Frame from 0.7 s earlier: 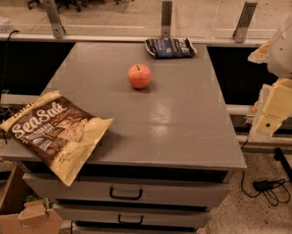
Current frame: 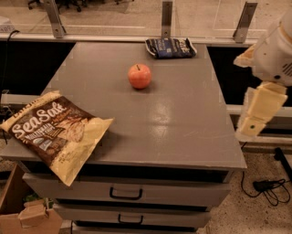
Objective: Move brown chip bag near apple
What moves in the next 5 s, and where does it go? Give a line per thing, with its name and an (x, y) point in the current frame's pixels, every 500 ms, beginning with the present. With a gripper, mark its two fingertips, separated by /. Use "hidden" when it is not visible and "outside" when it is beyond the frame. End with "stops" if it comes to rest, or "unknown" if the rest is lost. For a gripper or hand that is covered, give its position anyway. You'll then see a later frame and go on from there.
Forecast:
brown chip bag: (56, 133) (56, 133) (56, 133) (56, 133) (56, 133) (56, 133) (56, 132) (55, 130) (54, 125) (68, 120) (110, 113)
robot gripper: (242, 139)/(235, 63) (187, 145)/(183, 76) (161, 148)/(161, 81) (145, 150)/(151, 87) (120, 155)/(135, 99) (97, 152)/(117, 100) (84, 150)/(102, 107) (78, 145)/(92, 115) (78, 138)/(85, 121) (91, 130)/(93, 123) (130, 121)/(132, 115)

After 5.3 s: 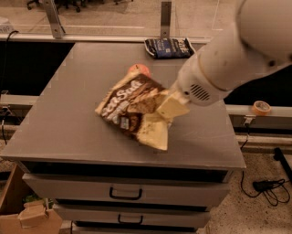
brown chip bag: (138, 109) (146, 105) (156, 96) (176, 88) (190, 84) (194, 82) (183, 83) (173, 83) (167, 84) (171, 91) (174, 95)
red apple: (140, 76) (140, 76) (140, 76) (141, 76) (141, 75) (140, 75) (136, 74) (132, 73) (129, 73) stops
robot gripper: (155, 116)/(157, 110) (160, 110)/(162, 105) (169, 101)/(171, 95) (187, 93)/(189, 88) (201, 88)/(202, 83) (204, 87)/(205, 82) (192, 89)/(193, 83) (180, 90)/(181, 85) (174, 92)/(176, 85) (165, 102)/(181, 78) (160, 111)/(188, 75)

